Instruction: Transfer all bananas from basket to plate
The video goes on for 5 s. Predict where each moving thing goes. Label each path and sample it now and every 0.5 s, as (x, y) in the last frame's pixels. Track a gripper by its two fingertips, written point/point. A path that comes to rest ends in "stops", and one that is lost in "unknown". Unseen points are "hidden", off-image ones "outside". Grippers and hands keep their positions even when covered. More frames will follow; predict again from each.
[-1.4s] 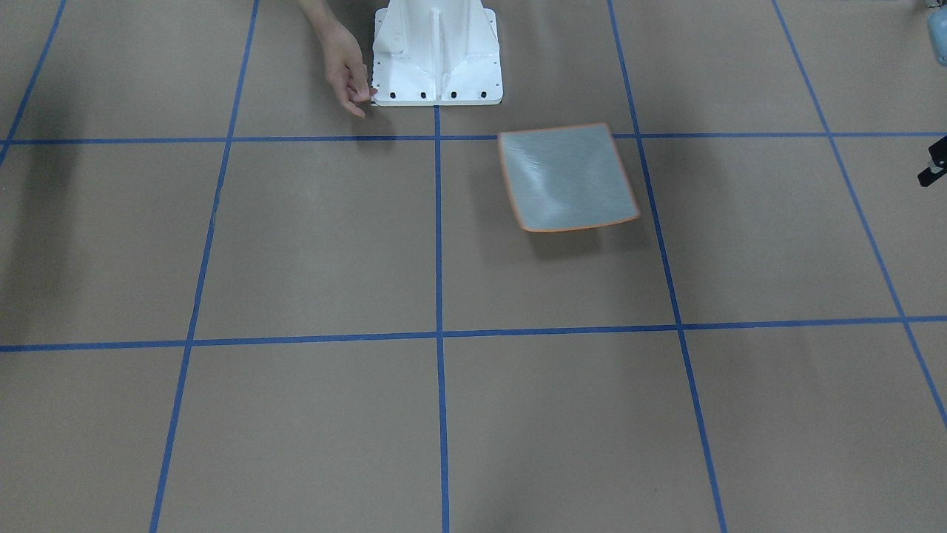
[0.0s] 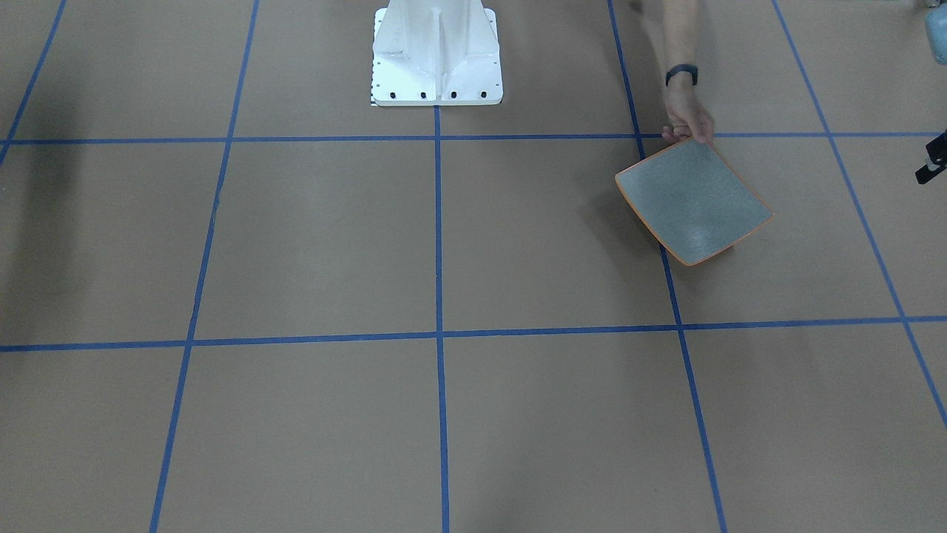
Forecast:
square grey plate with orange rim: (692, 201) (710, 200) (728, 199) (745, 198) stops

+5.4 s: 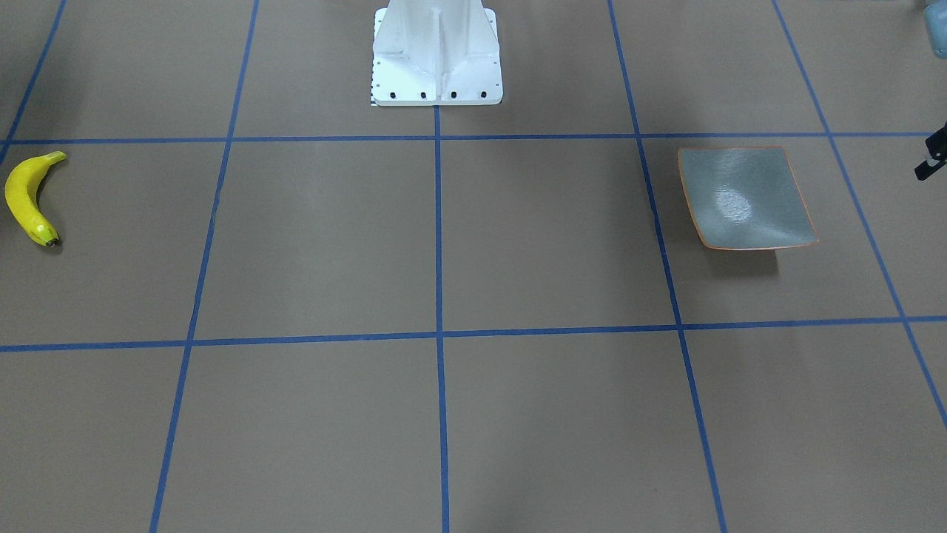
yellow banana: (28, 197) (28, 197) (28, 197) (28, 197) (28, 197) (28, 197) (29, 197) (35, 196) (40, 196) (144, 208) (280, 224)
robot's left gripper: outside/(920, 177) outside/(920, 177) outside/(920, 176) outside/(919, 175) outside/(918, 174) outside/(919, 173) outside/(919, 173) outside/(918, 173) outside/(916, 173) (911, 205)/(860, 191) (788, 216)/(738, 202)
robot's right gripper: outside outside outside outside (11, 180)/outside (29, 173)/outside (35, 178)/outside (31, 181)/outside (38, 182)/(17, 185) (113, 204)/(94, 209) (269, 214)/(250, 219)

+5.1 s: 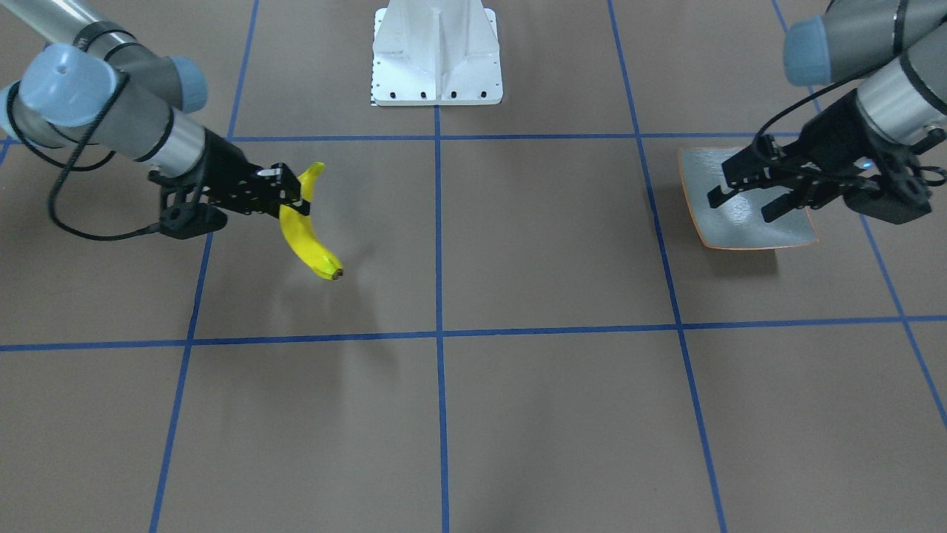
yellow banana: (303, 227) (392, 193) (454, 172) (466, 166) (469, 163) (473, 161) (493, 162) (519, 164) (627, 177) (749, 193) (776, 198)
robot's left gripper: (767, 217)/(717, 203) (643, 216)/(591, 198) (556, 224)/(508, 204) (518, 213)/(473, 188) (505, 214)/(463, 190) (484, 215)/(466, 204) (480, 215)/(462, 205) (520, 220)/(503, 212) (648, 225)/(634, 221) (773, 239)/(757, 237) (802, 242)/(786, 243)
robot's right gripper: (297, 212)/(277, 217) (416, 171)/(394, 176) (459, 154)/(437, 158) (481, 150)/(459, 152) (485, 146)/(464, 149) (480, 145)/(460, 148) (483, 142)/(451, 149) (425, 150)/(389, 163) (320, 202)/(288, 211) (270, 229)/(238, 235) (264, 238)/(233, 242)

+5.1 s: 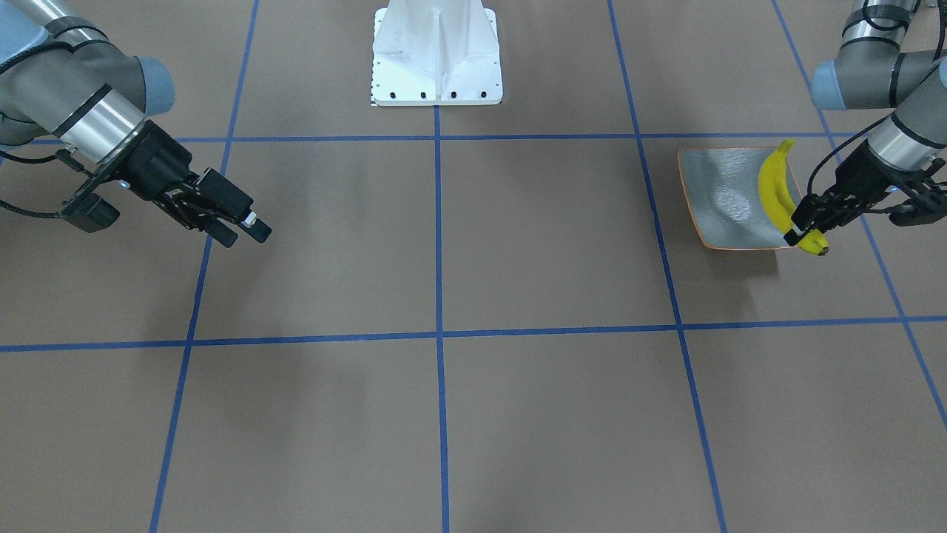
yellow banana: (780, 198) (777, 196) (774, 194) (756, 203) (748, 205) stops
robot's left gripper: (804, 241)/(788, 243) (807, 239)/(791, 241) (798, 236)/(783, 238) (797, 231)/(774, 234) (799, 226)/(762, 228) (792, 216)/(758, 212) stops
robot's right gripper: (265, 238)/(233, 243) (273, 245)/(241, 249) (277, 245)/(245, 249) (278, 245)/(246, 249) (261, 247)/(230, 249) (147, 251)/(113, 252) (7, 238)/outside outside outside outside outside

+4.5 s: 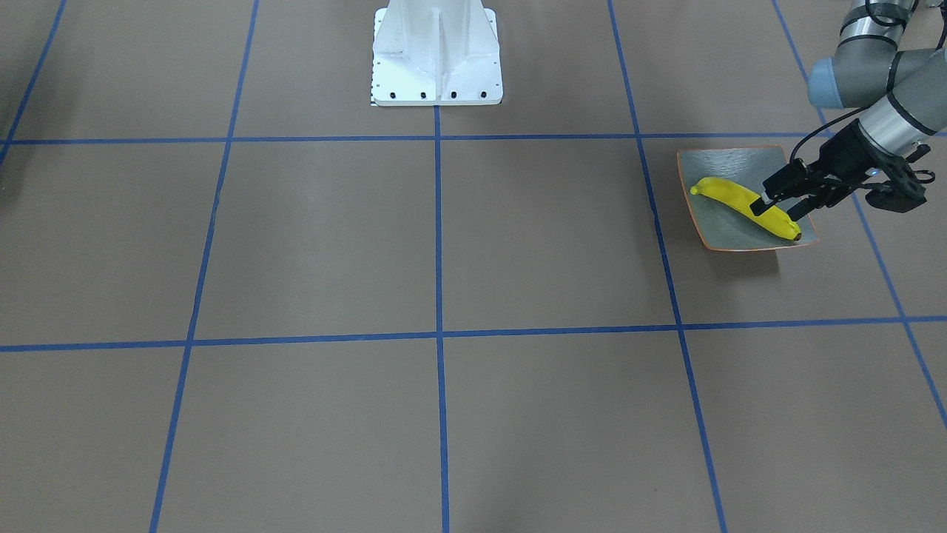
robot's left gripper: (788, 218)/(753, 212) (789, 218)/(754, 211) (793, 214)/(758, 208) (795, 213)/(760, 207) (796, 213)/(761, 207) (796, 212)/(762, 206) (796, 211)/(762, 205) (795, 211)/(761, 203) (793, 209)/(759, 203) (771, 220)/(739, 213) (713, 245)/(681, 238)
robot's right gripper: outside outside outside outside outside outside outside outside outside outside (108, 243)/(89, 251)

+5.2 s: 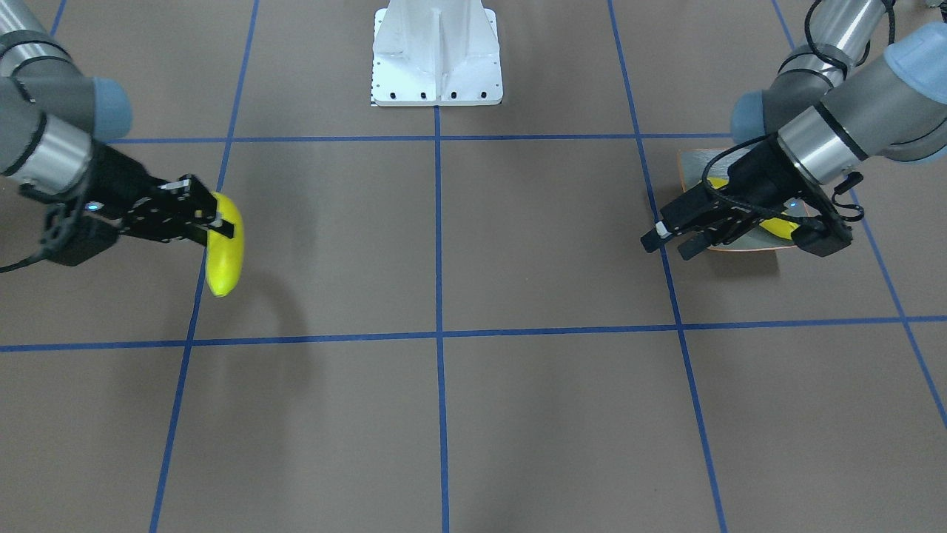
curved yellow banana: (223, 241) (326, 217) (423, 193) (446, 181) (455, 174) (458, 168) (467, 163) (497, 159) (554, 154) (672, 150) (723, 156)
robot's left gripper: (681, 254)/(647, 245) (599, 247)/(559, 235) (536, 223)/(494, 208) (501, 206)/(458, 189) (487, 202)/(447, 185) (471, 198)/(449, 188) (466, 192)/(447, 183) (474, 194)/(456, 185) (568, 195)/(555, 187) (689, 190)/(679, 186) (745, 195)/(736, 195)
robot's right gripper: (222, 233)/(204, 242) (379, 200)/(360, 210) (430, 180)/(411, 192) (456, 170)/(436, 183) (467, 161)/(447, 175) (471, 155)/(451, 170) (471, 153)/(450, 169) (457, 135)/(413, 175) (397, 163)/(353, 197) (347, 202)/(302, 227) (341, 211)/(296, 235)

